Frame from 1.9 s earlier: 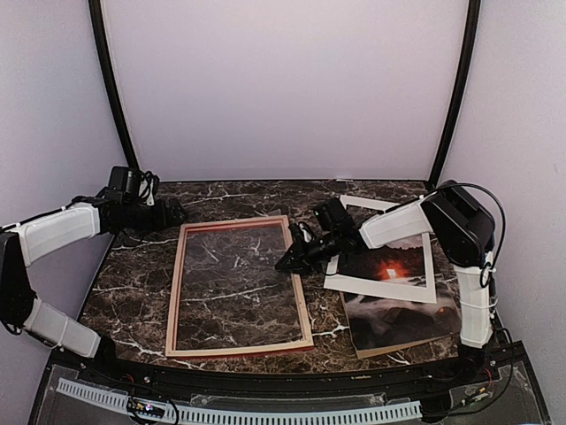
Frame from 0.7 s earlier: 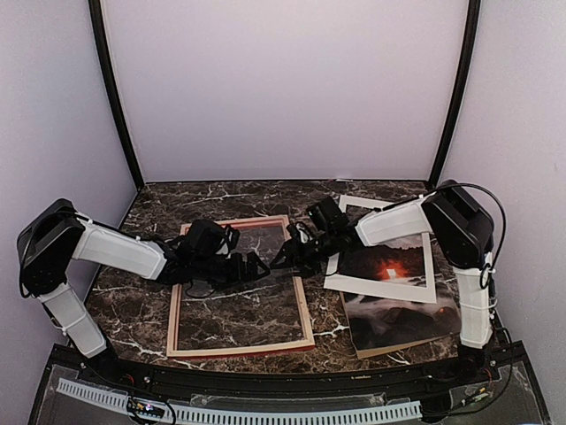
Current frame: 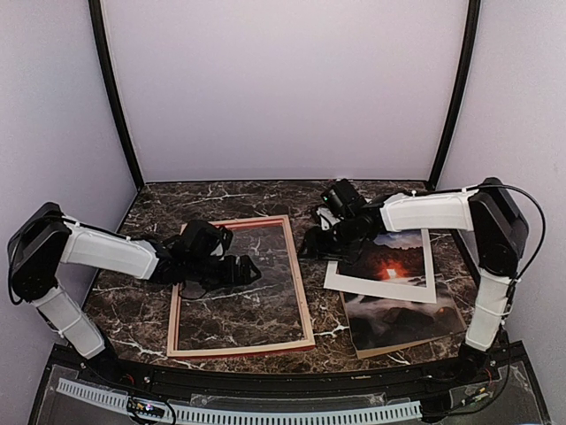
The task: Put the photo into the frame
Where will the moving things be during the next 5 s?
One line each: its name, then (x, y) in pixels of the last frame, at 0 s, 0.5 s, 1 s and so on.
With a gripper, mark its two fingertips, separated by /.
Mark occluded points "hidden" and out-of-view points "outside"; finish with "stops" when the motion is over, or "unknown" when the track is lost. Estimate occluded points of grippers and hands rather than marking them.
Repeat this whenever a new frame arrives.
white mat border: (381, 247) (381, 247) (381, 247) (381, 247) (381, 246) (379, 244) (382, 226) (364, 192) (335, 172) (330, 173) (328, 172)
robot's left gripper: (232, 281)/(260, 275) (208, 238)/(241, 239) (252, 226)/(277, 224) (294, 244)/(319, 245) (303, 244)/(328, 245) (311, 256)/(337, 259) (309, 247)/(336, 252) (281, 208)/(305, 208) (258, 211)/(276, 207) (270, 206)/(282, 200) (284, 211)/(294, 202)
robot's right gripper: (300, 255)/(316, 257) (374, 243)/(395, 247) (423, 241)/(442, 249) (421, 236)/(435, 242) (428, 240)/(431, 242) (429, 234)/(429, 234) (428, 200)/(428, 200) (398, 143)/(398, 143) (356, 116)/(356, 116) (354, 117)/(354, 117) (356, 112)/(356, 112)

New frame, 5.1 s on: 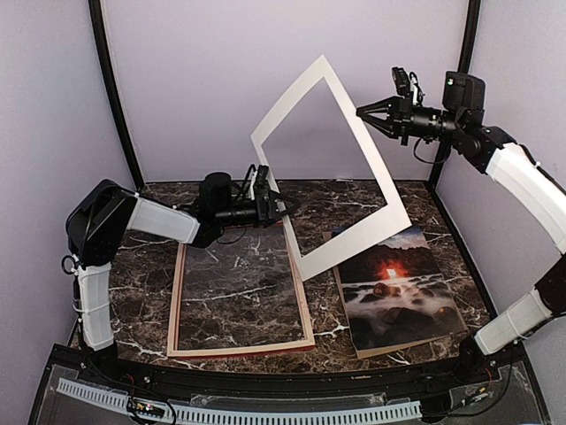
white mat border: (327, 171) (338, 185) (334, 195) (331, 199) (329, 202) (328, 206) (327, 209) (308, 223) (275, 247) (243, 271) (237, 281)
robot's left gripper: (290, 212)/(298, 204) (290, 214)/(294, 209) (283, 206)/(286, 201) (277, 208)/(281, 203) (275, 210)/(279, 205) (274, 214)/(278, 210) (275, 213)/(275, 213) (263, 213)/(264, 212) (227, 229)/(228, 229) (189, 253)/(191, 252) (185, 270)/(187, 269)
robot's right gripper: (358, 113)/(358, 113) (373, 127)/(373, 127) (377, 142)/(377, 142) (379, 151)/(379, 151) (378, 154)/(378, 154) (378, 156)/(378, 156) (377, 161)/(377, 161) (357, 190)/(357, 190) (326, 224)/(326, 224) (292, 249)/(292, 249) (285, 253)/(285, 253)

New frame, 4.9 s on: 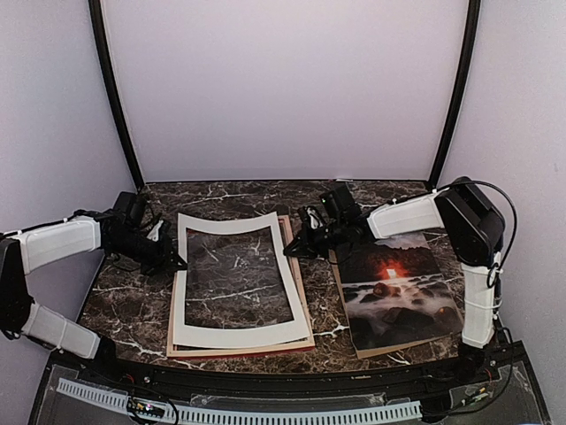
robot's left gripper: (185, 268)/(186, 267) (187, 273)/(189, 271) (187, 275)/(191, 274) (187, 275)/(191, 273) (185, 276)/(190, 273) (183, 273)/(189, 270) (182, 273)/(190, 269) (181, 273)/(190, 269) (178, 274)/(190, 270) (174, 269)/(187, 264) (178, 246)/(204, 238)
robot's right gripper: (285, 253)/(285, 253) (289, 257)/(289, 257) (292, 258)/(292, 258) (291, 259)/(291, 259) (290, 260)/(290, 260) (289, 261)/(289, 261) (289, 262)/(291, 262) (287, 258)/(294, 260) (289, 259)/(297, 260) (294, 246)/(306, 248) (353, 232)/(381, 237)

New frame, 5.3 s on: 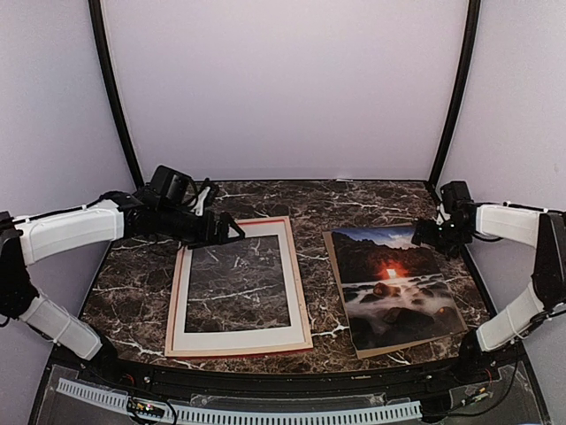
sunset landscape photo: (393, 282) (393, 282) (391, 282) (386, 282) (379, 282) (371, 281) (370, 281) (369, 282) (369, 282) (366, 281) (363, 280)
brown backing board: (390, 284) (390, 284) (390, 284) (387, 285) (380, 284) (373, 283) (372, 283) (371, 283) (370, 283) (369, 283) (366, 281)
robot's left gripper: (219, 241)/(244, 236) (302, 260)/(328, 263) (332, 287)/(356, 290) (333, 290)/(354, 290) (331, 288)/(348, 285) (314, 276)/(333, 271) (309, 275)/(332, 272) (310, 277)/(333, 276) (310, 277)/(334, 276) (310, 278)/(332, 277) (307, 277)/(328, 275)
robot's right gripper: (413, 240)/(439, 250) (427, 254)/(450, 265) (424, 256)/(443, 266) (426, 262)/(435, 269) (427, 263)/(435, 269) (409, 267)/(423, 276) (405, 270)/(424, 279) (404, 271)/(427, 280) (403, 283)/(425, 292) (402, 283)/(422, 291) (402, 283)/(418, 289)

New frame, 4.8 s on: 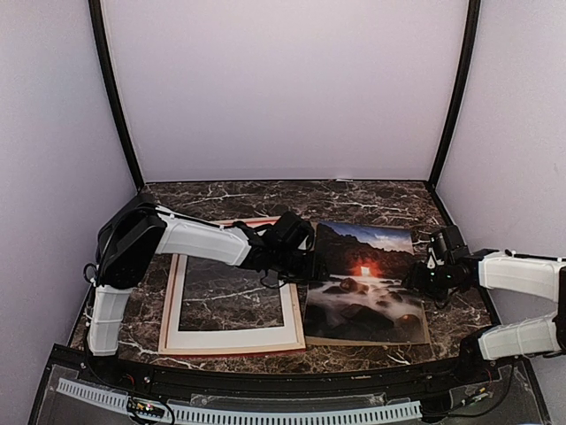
sunset landscape photo: (364, 281) (361, 280) (362, 272) (364, 261) (356, 227) (353, 217) (353, 212) (353, 212) (350, 213) (344, 219) (338, 225)
robot's left gripper: (308, 277)/(329, 276) (307, 277)/(328, 276) (308, 278)/(329, 277) (293, 265)/(315, 263) (282, 233)/(300, 227) (286, 239)/(297, 228) (296, 252)/(306, 238) (308, 247)/(314, 236) (303, 238)/(304, 233) (296, 230)/(297, 222) (290, 223)/(291, 215)
robot's right gripper: (402, 282)/(419, 290) (399, 283)/(410, 288) (396, 279)/(403, 282) (394, 239)/(399, 241) (386, 191)/(389, 194) (382, 175)/(384, 178) (381, 168)/(383, 171) (381, 170)/(382, 174) (382, 173)/(384, 176) (381, 190)/(384, 192) (382, 197)/(385, 199)

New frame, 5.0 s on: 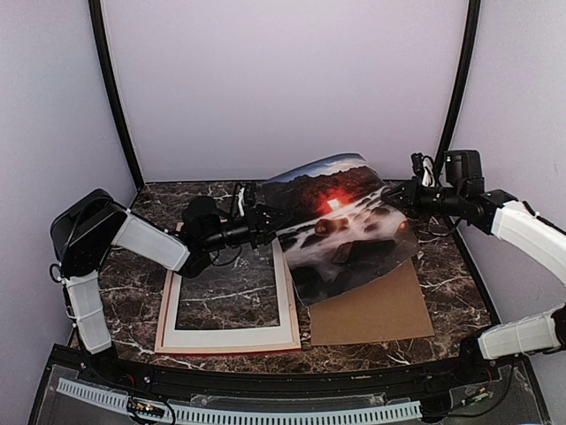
sunset landscape photo: (338, 226) (308, 241) (279, 257) (252, 260) (208, 202) (204, 204) (255, 260) (260, 264) stops
robot's left gripper: (289, 222)/(291, 214) (286, 219)/(286, 218) (248, 229)/(248, 229) (218, 244)/(219, 244) (170, 179)/(171, 179) (199, 188)/(199, 188) (283, 239)/(284, 239) (298, 239)/(299, 237) (297, 238)/(299, 235) (295, 242)/(302, 232) (240, 225)/(254, 210)
robot's right gripper: (382, 198)/(385, 200) (378, 209)/(388, 217) (380, 218)/(396, 227) (364, 229)/(381, 236) (339, 225)/(358, 230) (327, 224)/(346, 229) (310, 223)/(331, 229) (280, 255)/(308, 255) (286, 265)/(302, 262) (301, 264)/(301, 264) (308, 263)/(308, 263)

